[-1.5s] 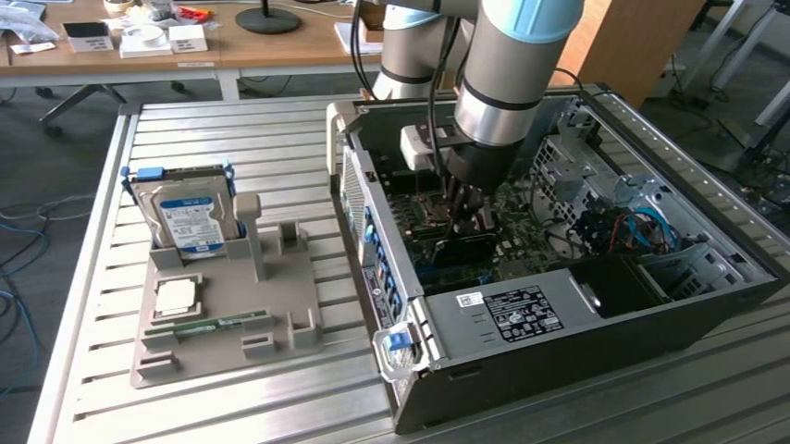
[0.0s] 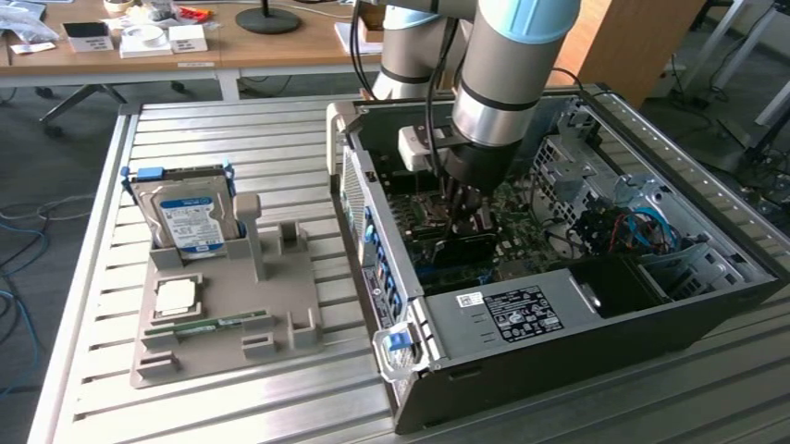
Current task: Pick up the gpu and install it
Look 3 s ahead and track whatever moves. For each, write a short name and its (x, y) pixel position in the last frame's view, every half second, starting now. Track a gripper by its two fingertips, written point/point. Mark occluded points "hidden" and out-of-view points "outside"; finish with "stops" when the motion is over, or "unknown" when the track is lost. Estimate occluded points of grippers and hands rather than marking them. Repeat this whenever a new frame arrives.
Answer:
gripper: (453, 231)/(454, 232) (453, 231)/(454, 231) (454, 229)/(454, 229) (456, 223)/(456, 223) (458, 215)/(458, 216) (460, 208)/(460, 208) (462, 202)/(462, 202)

